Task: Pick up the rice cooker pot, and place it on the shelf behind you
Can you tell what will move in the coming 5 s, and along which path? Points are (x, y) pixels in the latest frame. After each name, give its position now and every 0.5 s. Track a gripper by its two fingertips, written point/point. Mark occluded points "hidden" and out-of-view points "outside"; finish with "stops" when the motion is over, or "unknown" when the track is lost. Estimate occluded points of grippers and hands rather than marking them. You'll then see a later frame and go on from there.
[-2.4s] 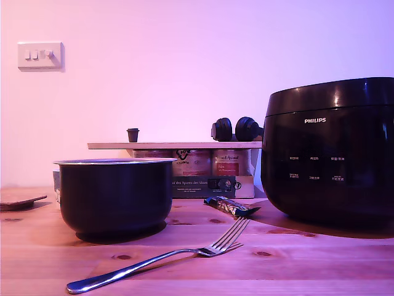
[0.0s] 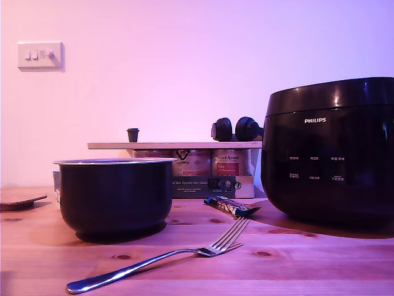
black rice cooker pot: (116, 197) (116, 197) (116, 197) (116, 197) (114, 195) (112, 191) (110, 187) (108, 183) (105, 179) (122, 145) (140, 76)
left gripper: outside outside outside outside outside outside outside outside (102, 195)/(107, 188) (121, 161)/(125, 155) (143, 88)/(147, 83)

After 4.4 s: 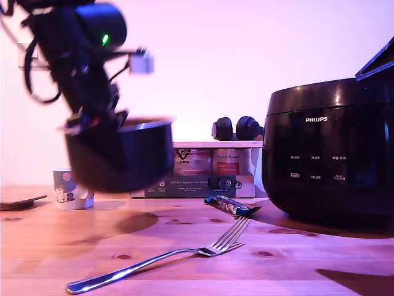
black rice cooker pot: (119, 155) (139, 76) (147, 71) (155, 65) (158, 70) (156, 88) (154, 104) (160, 110) (165, 115) (169, 117) (170, 117)
left gripper: (118, 171)/(122, 165) (142, 89)/(145, 84) (154, 81)/(158, 75) (167, 72)/(170, 67) (173, 76)/(176, 71) (171, 94)/(174, 89) (170, 111)/(173, 106) (173, 114)/(178, 108) (174, 114)/(181, 107) (174, 99)/(182, 93) (174, 61)/(179, 56)
right gripper: (358, 80)/(356, 75) (356, 79)/(354, 74) (353, 80)/(351, 75) (349, 81)/(348, 76) (346, 84)/(344, 79) (343, 90)/(341, 85) (340, 96)/(338, 91) (340, 96)/(338, 91) (340, 96)/(338, 91) (340, 94)/(338, 89) (341, 88)/(339, 83)

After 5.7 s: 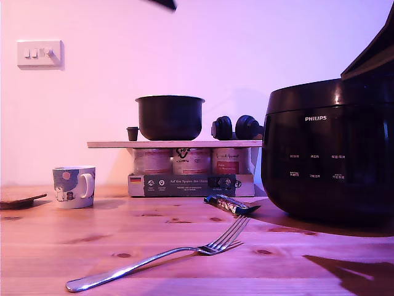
left gripper: (174, 10)/(176, 7) outside outside outside outside outside outside outside outside (73, 17)/(75, 11) (70, 1)/(73, 0)
right gripper: (342, 80)/(341, 75) (344, 81)/(342, 76) (344, 81)/(343, 76) (344, 82)/(343, 76) (344, 82)/(343, 76) (344, 81)/(343, 76) (344, 78)/(342, 72) (342, 73)/(340, 66) (345, 68)/(343, 61) (348, 61)/(347, 55) (347, 8)/(345, 2)

